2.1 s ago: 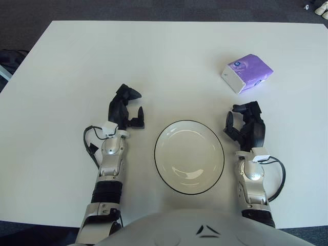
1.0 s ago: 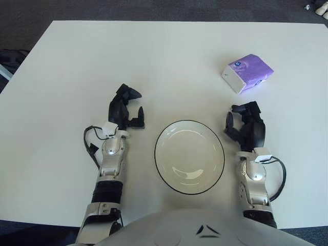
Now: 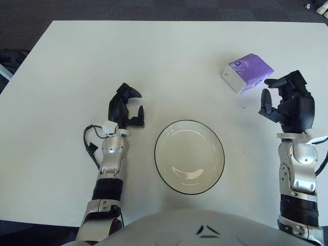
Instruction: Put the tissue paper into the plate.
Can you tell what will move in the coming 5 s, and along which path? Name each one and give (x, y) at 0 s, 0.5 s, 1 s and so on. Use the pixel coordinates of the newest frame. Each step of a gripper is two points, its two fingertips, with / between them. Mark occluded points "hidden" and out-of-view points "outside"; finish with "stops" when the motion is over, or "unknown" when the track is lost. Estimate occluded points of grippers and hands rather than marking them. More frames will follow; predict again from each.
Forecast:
right gripper: (265, 89)/(265, 81) (266, 84)/(269, 57) (267, 79)/(272, 33) (262, 82)/(264, 33) (257, 86)/(252, 40) (251, 91)/(240, 47) (248, 89)/(235, 46) (242, 95)/(227, 55) (239, 96)/(223, 57) (235, 95)/(222, 58) (231, 94)/(222, 61)

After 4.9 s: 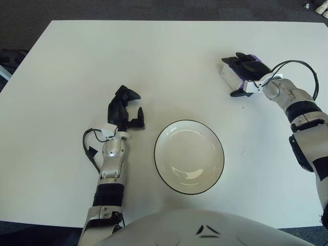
purple tissue pack: (246, 73) (246, 74) (244, 73) (241, 73) (236, 72) (230, 80) (230, 73) (231, 85) (235, 97) (231, 99) (208, 117)
right gripper: (231, 95)/(222, 59) (231, 92)/(223, 67) (230, 89)/(227, 66) (229, 83)/(230, 60) (234, 75)/(237, 53) (235, 79)/(237, 60) (236, 76)/(239, 52) (246, 94)/(239, 63) (263, 109)/(243, 75) (247, 116)/(233, 85) (215, 142)/(197, 126)

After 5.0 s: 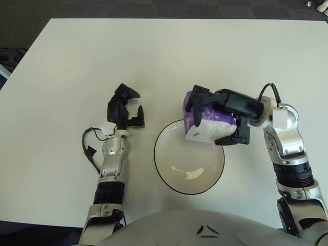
purple tissue pack: (208, 117) (189, 118) (189, 119) (184, 118) (175, 114) (172, 111) stops
right gripper: (215, 142)/(197, 126) (194, 150)/(174, 147) (190, 150)/(171, 144) (181, 149)/(160, 129) (176, 146)/(152, 101) (184, 147)/(155, 89) (193, 155)/(156, 96) (198, 154)/(161, 94) (200, 142)/(167, 85) (183, 133)/(157, 79) (175, 134)/(155, 79)

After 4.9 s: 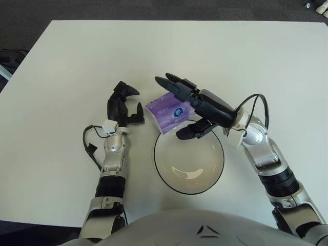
purple tissue pack: (172, 111) (172, 111) (172, 111) (172, 111) (173, 112) (175, 113) (177, 115) (178, 116) (176, 115) (171, 112) (169, 113)
white plate with dark rim: (189, 157) (189, 157) (189, 157) (189, 157) (190, 159) (191, 160) (192, 161) stops
right gripper: (176, 134)/(155, 78) (172, 133)/(152, 80) (173, 126)/(153, 76) (174, 119)/(156, 86) (179, 123)/(162, 98) (183, 125)/(166, 106) (185, 126)/(168, 108) (185, 125)/(169, 109) (184, 125)/(170, 109) (183, 125)/(170, 109) (184, 127)/(172, 112)

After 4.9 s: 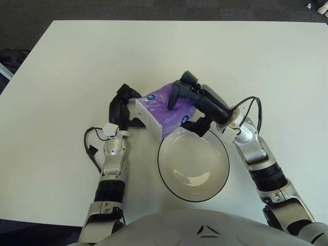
purple tissue pack: (167, 110) (177, 124) (187, 138) (197, 146) (200, 145) (196, 137) (189, 142) (192, 153) (193, 159) stops
right gripper: (181, 125)/(170, 109) (196, 136)/(182, 124) (211, 147)/(194, 140) (224, 154)/(206, 151) (226, 155)/(208, 152) (219, 149)/(202, 143) (209, 148)/(182, 109) (214, 156)/(184, 106) (216, 158)/(185, 100) (217, 147)/(193, 86) (218, 141)/(198, 78)

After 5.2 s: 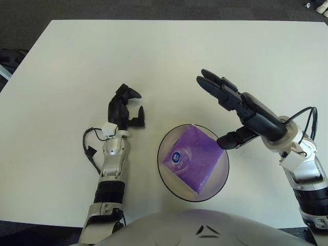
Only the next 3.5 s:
right gripper: (217, 141)/(197, 78) (221, 90)/(220, 70) (234, 90)/(238, 87) (231, 91)/(234, 89) (229, 95)/(233, 93) (226, 100)/(229, 98) (223, 105)/(226, 103) (222, 108)/(225, 105)

